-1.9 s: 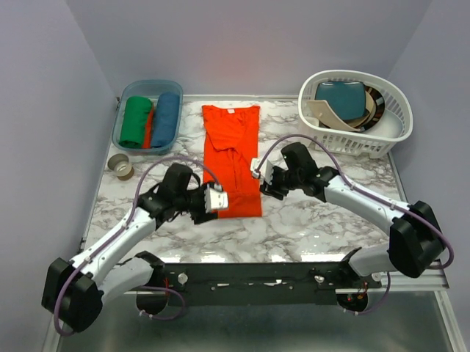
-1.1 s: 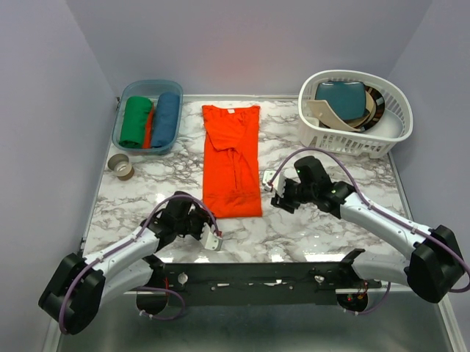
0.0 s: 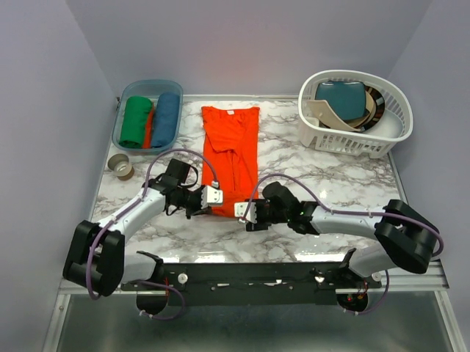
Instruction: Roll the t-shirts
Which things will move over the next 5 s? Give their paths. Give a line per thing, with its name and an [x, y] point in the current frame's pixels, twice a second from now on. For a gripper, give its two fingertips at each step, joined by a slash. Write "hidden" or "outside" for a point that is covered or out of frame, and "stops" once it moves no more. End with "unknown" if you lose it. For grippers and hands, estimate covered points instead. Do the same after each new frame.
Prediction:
orange t-shirt: [231, 161] [229, 161] [228, 163] [228, 163] [228, 164] [230, 169] [230, 171] [230, 170] [232, 171] [234, 176] [233, 176]
robot's left gripper: [212, 213]/[212, 213] [212, 210]/[212, 210] [208, 213]/[208, 213] [207, 213]/[207, 213] [205, 212]/[205, 219] [205, 211]/[205, 236] [214, 214]/[213, 232] [214, 222]/[213, 226] [216, 219]/[216, 219] [215, 228]/[215, 228] [212, 218]/[212, 218]
robot's right gripper: [247, 222]/[246, 208] [233, 225]/[234, 200] [233, 216]/[236, 196] [234, 212]/[236, 199] [238, 209]/[238, 209] [240, 218]/[240, 218] [242, 222]/[242, 222] [243, 221]/[243, 221] [250, 218]/[250, 218] [254, 226]/[254, 226] [252, 216]/[252, 216]

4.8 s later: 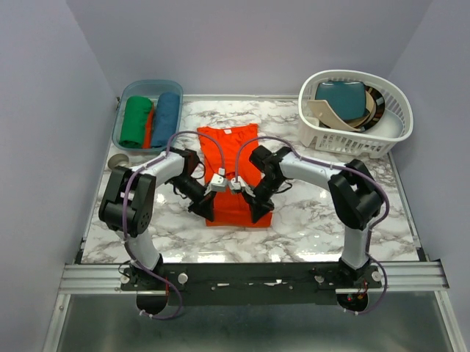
robot's left gripper: [213, 221]/[213, 221] [212, 219]/[212, 219] [206, 213]/[206, 216] [202, 198]/[204, 220] [219, 215]/[218, 233] [223, 214]/[222, 224] [225, 216]/[225, 216] [226, 226]/[226, 226] [226, 223]/[226, 223] [226, 221]/[226, 221] [220, 209]/[220, 221]
robot's right gripper: [253, 221]/[253, 221] [251, 214]/[251, 214] [249, 210]/[249, 210] [248, 210]/[248, 210] [247, 211]/[247, 211] [247, 211]/[247, 211] [247, 213]/[248, 210] [276, 199]/[277, 186] [256, 225]/[253, 207] [250, 233]/[246, 212] [247, 217]/[247, 216]

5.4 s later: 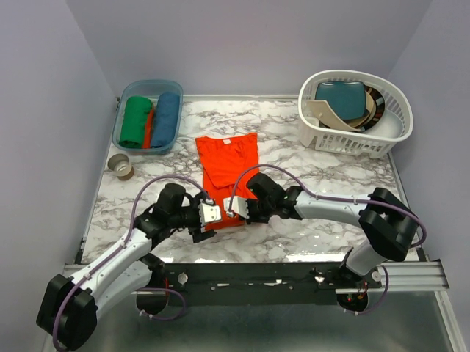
robot's left gripper: [213, 207]/[217, 231] [219, 216]/[219, 239] [219, 224]/[219, 224] [219, 216]/[219, 216] [217, 216]/[217, 216] [213, 210]/[213, 210] [213, 206]/[214, 207] [193, 185]/[198, 198] [218, 213]/[217, 236] [223, 212]/[221, 224] [222, 218]/[222, 218]
robot's right gripper: [247, 220]/[247, 219] [249, 219]/[249, 218] [251, 220]/[250, 219] [253, 213]/[253, 212] [253, 213]/[252, 213] [247, 206]/[247, 206] [249, 208]/[249, 207] [250, 209]/[250, 208] [250, 210]/[250, 209] stops

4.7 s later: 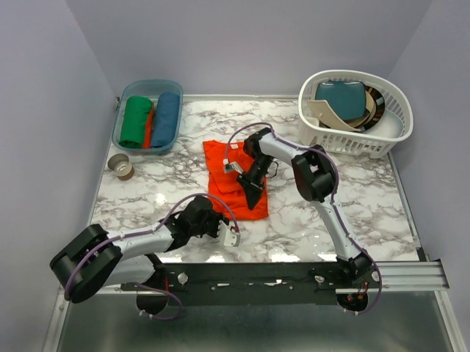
orange t-shirt: [235, 180] [236, 184] [236, 184] [235, 183] [236, 181] [236, 181] [236, 183] [238, 184] [239, 186] [243, 187] [244, 189]
robot's left gripper: [222, 216]/[222, 217] [223, 223]/[223, 223] [225, 220]/[225, 220] [225, 215]/[225, 215] [226, 210]/[226, 210] [224, 210]/[224, 210] [219, 199]/[219, 214] [215, 204]/[217, 228] [224, 210]/[225, 215] [225, 210]/[225, 210] [221, 209]/[221, 209]
robot's right gripper: [250, 210]/[250, 209] [261, 207]/[262, 198] [272, 224]/[270, 199] [255, 219]/[253, 194] [249, 219]/[246, 194] [251, 220]/[248, 198] [252, 208]/[252, 208] [255, 210]/[255, 210] [257, 214]/[257, 214] [260, 210]/[260, 210] [258, 216]/[258, 216]

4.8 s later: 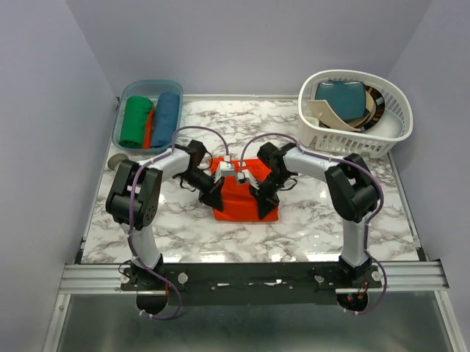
orange t-shirt: [245, 190] [244, 189] [243, 188] [243, 187] [243, 187] [246, 186] [249, 188] [249, 191] [248, 193] [248, 195] [252, 197]
robot's left gripper: [223, 210]/[223, 210] [220, 203]/[220, 204] [210, 177]/[214, 197] [222, 206]/[221, 227] [228, 202]/[226, 215] [228, 204]/[228, 204] [229, 209]/[229, 209] [231, 209]/[231, 209] [231, 212]/[231, 212] [230, 209]/[230, 209] [235, 199]/[235, 199]
robot's right gripper: [260, 217]/[260, 217] [258, 213]/[258, 213] [257, 211]/[257, 211] [256, 211]/[257, 211] [256, 211]/[256, 211] [256, 211]/[257, 211] [274, 196]/[277, 180] [269, 222]/[268, 197] [262, 227]/[258, 204] [260, 212]/[260, 212] [266, 208]/[266, 208]

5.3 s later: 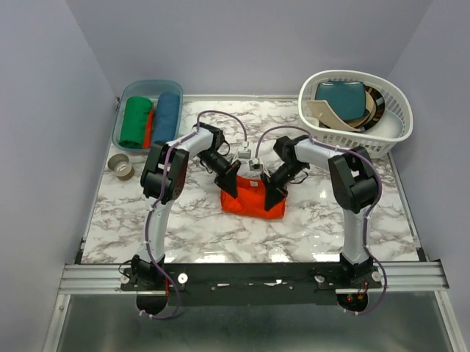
orange t-shirt: [253, 197] [253, 197] [253, 197] [255, 195] [260, 193] [262, 199] [258, 204] [257, 193] [256, 198] [255, 200] [254, 207]
robot's left gripper: [236, 196]/[236, 197] [219, 186]/[218, 198] [234, 211]/[231, 227] [239, 197]/[238, 211] [244, 193]/[244, 195] [246, 196]/[246, 197] [244, 205]/[244, 207] [249, 195]/[249, 196] [248, 199]/[248, 199] [244, 202]/[244, 203] [239, 207]/[239, 208]
robot's right gripper: [266, 208]/[266, 208] [267, 209]/[267, 209] [266, 207]/[266, 207] [266, 207]/[266, 207] [264, 204]/[268, 207] [286, 210]/[291, 197] [296, 210]/[302, 185] [284, 221]/[286, 197] [279, 208]/[281, 183] [276, 211]/[275, 190] [274, 208]/[274, 208]

